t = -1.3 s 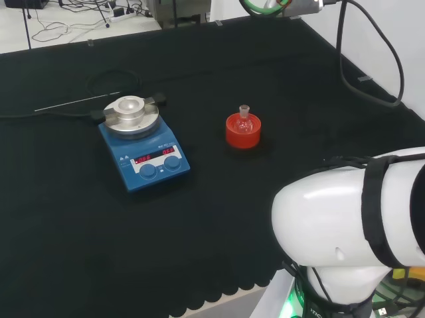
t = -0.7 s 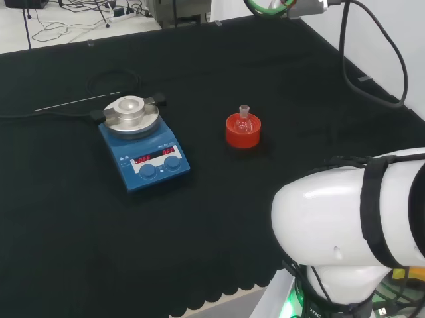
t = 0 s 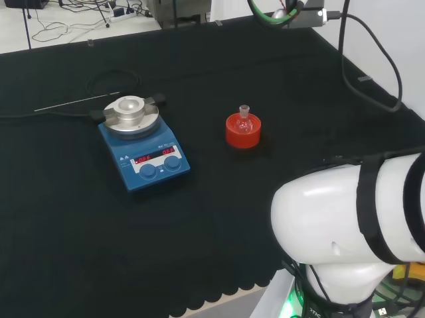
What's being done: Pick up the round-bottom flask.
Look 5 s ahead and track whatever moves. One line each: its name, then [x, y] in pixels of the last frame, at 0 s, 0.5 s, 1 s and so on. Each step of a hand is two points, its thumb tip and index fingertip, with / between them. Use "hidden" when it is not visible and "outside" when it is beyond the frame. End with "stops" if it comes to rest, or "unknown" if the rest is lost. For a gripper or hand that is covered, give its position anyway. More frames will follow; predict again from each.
five-fingered robot hand: outside [238, 23]/[249, 3] [241, 45]/[251, 25] [245, 68]/[255, 48] [247, 81]/[258, 63] [245, 106]/[253, 87] [243, 118]/[250, 98] [242, 118]/[249, 100] [240, 119]/[247, 101] [241, 119]/[248, 101] [244, 117]/[251, 100]

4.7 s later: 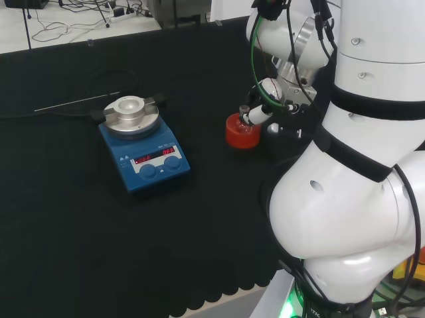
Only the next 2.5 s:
five-fingered robot hand: [242, 119]/[249, 101] [246, 117]/[252, 100] [240, 118]/[246, 102] [239, 117]/[245, 103] [238, 115]/[244, 102] [238, 110]/[242, 97]

